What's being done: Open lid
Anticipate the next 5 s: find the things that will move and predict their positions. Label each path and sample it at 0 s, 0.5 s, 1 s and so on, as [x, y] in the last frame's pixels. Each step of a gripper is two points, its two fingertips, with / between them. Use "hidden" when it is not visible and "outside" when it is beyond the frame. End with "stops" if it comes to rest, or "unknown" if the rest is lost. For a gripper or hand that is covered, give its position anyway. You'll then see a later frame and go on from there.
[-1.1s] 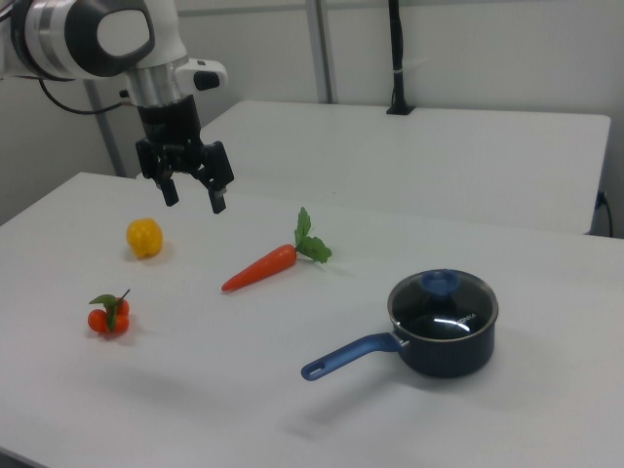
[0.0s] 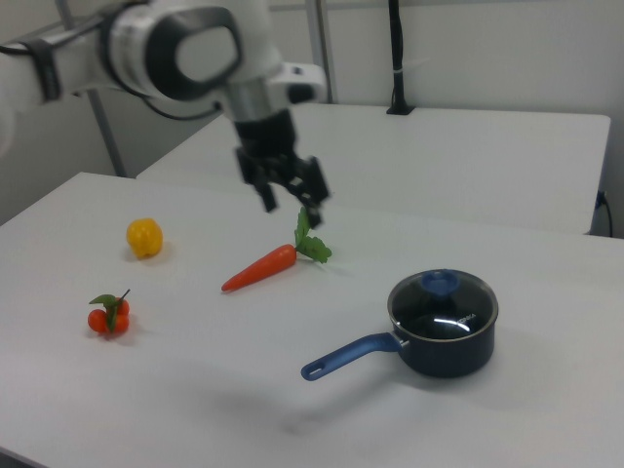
glass lid with blue knob: [443, 304] [443, 304] [443, 304] [443, 304] [444, 304] [435, 303] [363, 305] [291, 306] [242, 312] [243, 328] [244, 332]
gripper: [316, 225]/[275, 211] [409, 269]/[374, 246] [460, 301]/[428, 272] [455, 301]/[427, 270] [451, 301]/[431, 279] [452, 294]/[433, 273] [393, 258]/[373, 240] [287, 270]/[266, 256] [248, 311]/[226, 301] [251, 323]/[225, 311] [241, 266]/[209, 256]

